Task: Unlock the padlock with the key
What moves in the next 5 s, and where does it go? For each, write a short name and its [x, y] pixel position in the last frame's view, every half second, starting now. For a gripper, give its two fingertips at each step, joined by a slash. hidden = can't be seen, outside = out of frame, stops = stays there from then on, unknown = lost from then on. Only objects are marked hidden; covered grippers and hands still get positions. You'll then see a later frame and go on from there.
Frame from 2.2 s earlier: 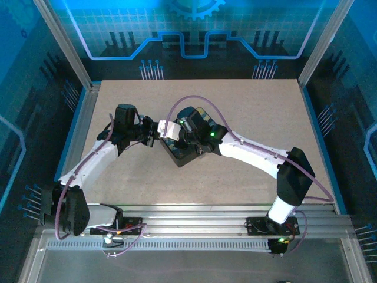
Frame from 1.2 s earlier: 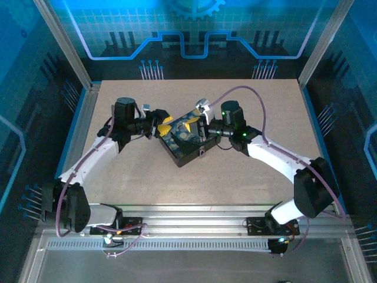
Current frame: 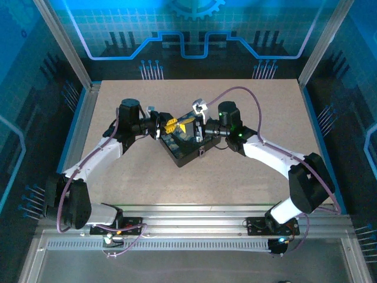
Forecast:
small keys on a ring: [176, 126] [176, 128] [175, 132] [173, 134] [172, 133] [171, 133] [169, 134] [168, 135] [166, 136] [166, 137] [172, 140]
robot's left gripper: [176, 124]/[177, 120] [175, 123]/[176, 122] [174, 126]/[174, 126] [173, 129]/[173, 129] [171, 128]/[171, 128] [170, 128]/[170, 128] [168, 129]/[168, 129] [167, 130]/[167, 130] [166, 131]/[166, 131] [165, 133]/[165, 132] [163, 135]/[165, 127]
robot's right gripper: [181, 125]/[182, 125] [178, 128]/[178, 127] [180, 130]/[182, 127] [174, 131]/[177, 126] [174, 132]/[176, 130] [172, 133]/[174, 132] [171, 134]/[172, 133] [170, 135]/[171, 134] [168, 137]/[171, 135] [169, 136]/[169, 136] [169, 138]/[169, 138]

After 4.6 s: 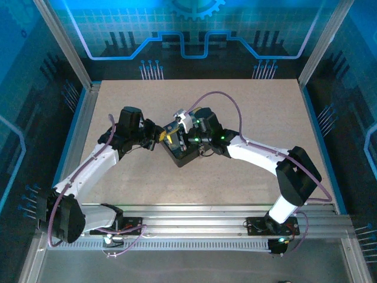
black box with Starry Night lid: [190, 136] [190, 136] [190, 136] [190, 136] [190, 136] [190, 136] [189, 136] [187, 135] [183, 131] [188, 130] [195, 129]
small silver padlock: [202, 153] [202, 153] [202, 153] hidden hidden hidden hidden hidden hidden [194, 141] [199, 136]
small keys on a ring: [166, 137] [174, 140] [204, 131] [222, 129] [236, 130] [239, 127] [239, 128] [238, 130] [231, 143] [220, 154] [213, 149]
robot's left gripper: [165, 133]/[165, 132] [162, 136]/[165, 126] [177, 146]/[186, 140] [191, 167]/[206, 166] [196, 160]/[209, 155] [196, 158]/[207, 152] [196, 158]/[204, 154] [195, 156]/[200, 154] [186, 149]/[191, 147] [194, 141]/[198, 138] [200, 135]/[203, 131]
robot's right gripper: [169, 137]/[169, 136] [172, 139]/[172, 139] [206, 130]/[206, 129] [231, 127]/[232, 127] [238, 127]/[238, 127] [241, 125]/[241, 125] [242, 124]/[242, 124] [242, 126]/[242, 126] [233, 140]/[233, 140] [221, 152]/[221, 152] [215, 146]/[215, 146]

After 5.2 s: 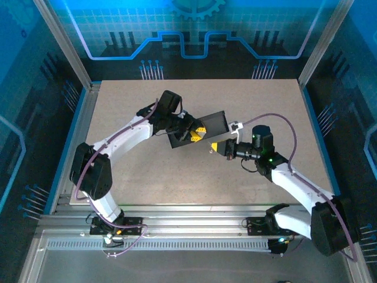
small keys on a ring: [210, 147] [209, 142] [211, 140] [216, 148] [212, 144] [207, 139] [205, 139] [205, 140] [203, 139] [202, 138] [201, 137]
robot's right gripper: [213, 144]/[213, 144] [212, 139]/[212, 139] [213, 137]/[213, 137] [219, 142]/[219, 142] [215, 142]/[215, 142] [209, 135]/[209, 135] [208, 136]/[208, 136] [207, 137]/[207, 137] [206, 137]/[206, 137] [205, 135]/[205, 135] [203, 133]/[203, 133]

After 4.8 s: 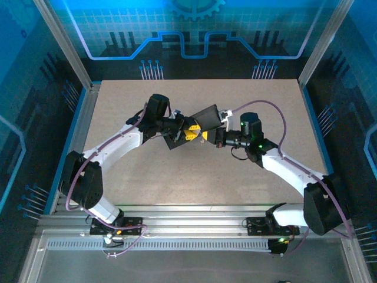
black box with Starry Night lid: [193, 127] [191, 127] [189, 128] [188, 128] [184, 126] [180, 127] [179, 127] [177, 131] stops
small silver padlock: [196, 132] [194, 132] [193, 133] [192, 133] [189, 130] [186, 130] [183, 131] [181, 134] stops
small keys on a ring: [201, 137] [200, 136] [198, 136] [196, 136] [193, 133] [190, 132] [189, 133] [187, 137] stops
robot's left gripper: [198, 134]/[200, 129] [196, 133]/[198, 128] [193, 133]/[195, 128] [193, 135]/[196, 130] [190, 131]/[192, 126] [187, 132]/[189, 127] [184, 132]/[186, 127] [183, 136]/[185, 131] stops
robot's right gripper: [204, 134]/[204, 134] [203, 133]/[203, 133] [199, 132]/[199, 132] [198, 132]/[198, 132] [194, 129]/[194, 129] [192, 129]/[194, 129] [199, 130]/[202, 129] [207, 144]/[211, 138] [197, 140]/[200, 134] [191, 140]/[193, 135] [189, 142]/[191, 137]

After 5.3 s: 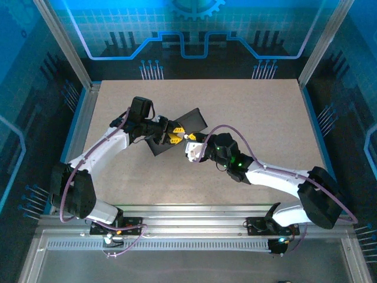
robot's right gripper: [189, 140]/[190, 136] [185, 138]/[186, 135] [186, 138]/[188, 134] [187, 136]/[187, 135] [187, 136]/[187, 136] [188, 134]/[189, 134] [188, 134]/[189, 134] [197, 134]/[200, 133] [198, 149]/[200, 145] [193, 138]/[194, 133] [189, 137]/[190, 131]

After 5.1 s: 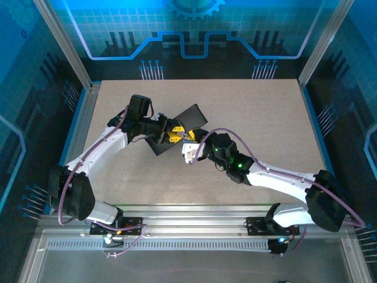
robot's right gripper: [190, 137]/[191, 131] [194, 135]/[195, 130] [187, 137]/[188, 131] [185, 137]/[186, 132] [184, 137]/[185, 132] [185, 133]/[187, 128] [197, 115]/[202, 111] [199, 134]/[202, 128] [189, 136]/[190, 131] [188, 136]/[190, 131] [194, 132]/[195, 126]

